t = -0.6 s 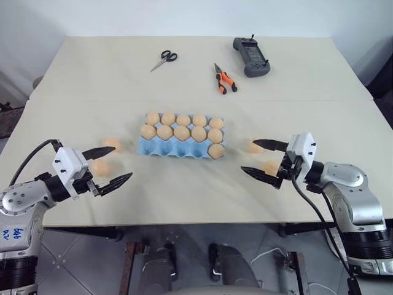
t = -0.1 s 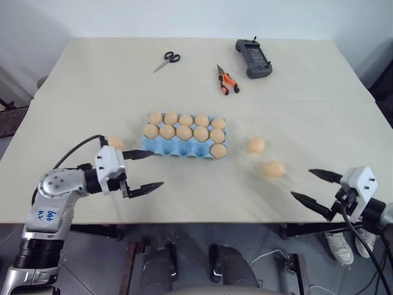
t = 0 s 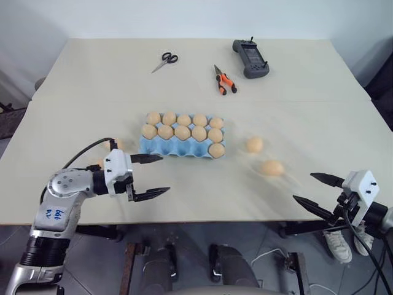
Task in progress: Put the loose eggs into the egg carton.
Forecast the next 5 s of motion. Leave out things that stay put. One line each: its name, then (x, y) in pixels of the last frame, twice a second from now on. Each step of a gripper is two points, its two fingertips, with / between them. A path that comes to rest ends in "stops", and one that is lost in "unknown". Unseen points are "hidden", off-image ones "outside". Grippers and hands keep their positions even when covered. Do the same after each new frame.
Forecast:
brown egg: (272, 168) (253, 158) (233, 148) (205, 141) (203, 145) (200, 149) (197, 148) (196, 148) (191, 148) hidden (192, 148)
brown egg: (254, 144) hidden hidden (255, 144) (255, 144) (256, 145) (253, 143) (251, 144) (230, 130) (182, 140) (176, 145)
brown egg: (103, 167) (103, 166) (103, 166) (101, 167) (103, 166) (104, 165) (100, 167) (99, 167) (91, 170) (96, 171) (96, 171)
brown egg: (114, 144) (114, 144) (114, 144) (112, 144) hidden hidden (112, 144) (111, 145) (105, 148) stops
left gripper: (163, 158)/(171, 187) (151, 158)/(162, 185) (139, 158)/(153, 182) (130, 157)/(146, 179) (144, 151)/(159, 174) (158, 144)/(172, 169) (168, 149)/(179, 175) (170, 151)/(181, 176) (138, 144)/(155, 165) (116, 151)/(138, 169) (115, 150)/(138, 168)
right gripper: (310, 174)/(292, 195) (278, 161)/(263, 179) (247, 148)/(234, 162) (209, 136)/(198, 149) (246, 144)/(231, 159) (282, 151)/(264, 168) (269, 136)/(252, 153) (254, 138)/(238, 152) (233, 124)/(218, 136) (183, 131)/(172, 150) (201, 138)/(192, 162)

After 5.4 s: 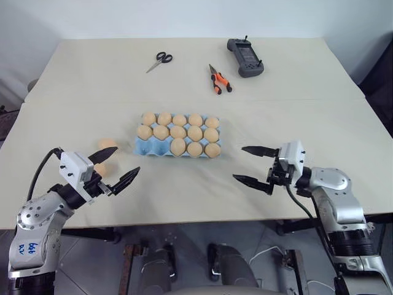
brown egg: (98, 170) (98, 169) (98, 169) (103, 167) (163, 138) (163, 145) stops
brown egg: (107, 146) (108, 146) (109, 146) (109, 145) (114, 143) hidden (115, 144) (115, 144) (114, 143) (130, 138) (150, 134)
left gripper: (118, 147)/(140, 167) (105, 153)/(130, 165) (92, 158)/(119, 164) (96, 162)/(114, 165) (158, 131)/(172, 142) (144, 126)/(160, 146) (112, 132)/(135, 147) (91, 134)/(119, 144) (111, 131)/(132, 139) (129, 130)/(143, 138) (150, 125)/(164, 138)
right gripper: (241, 148)/(232, 175) (234, 149)/(227, 178) (226, 150)/(222, 180) (224, 149)/(219, 179) (238, 143)/(228, 172) (247, 148)/(234, 176) (249, 145)/(236, 173) (247, 142)/(235, 170) (242, 139)/(230, 167) (242, 136)/(229, 165) (242, 135)/(228, 163)

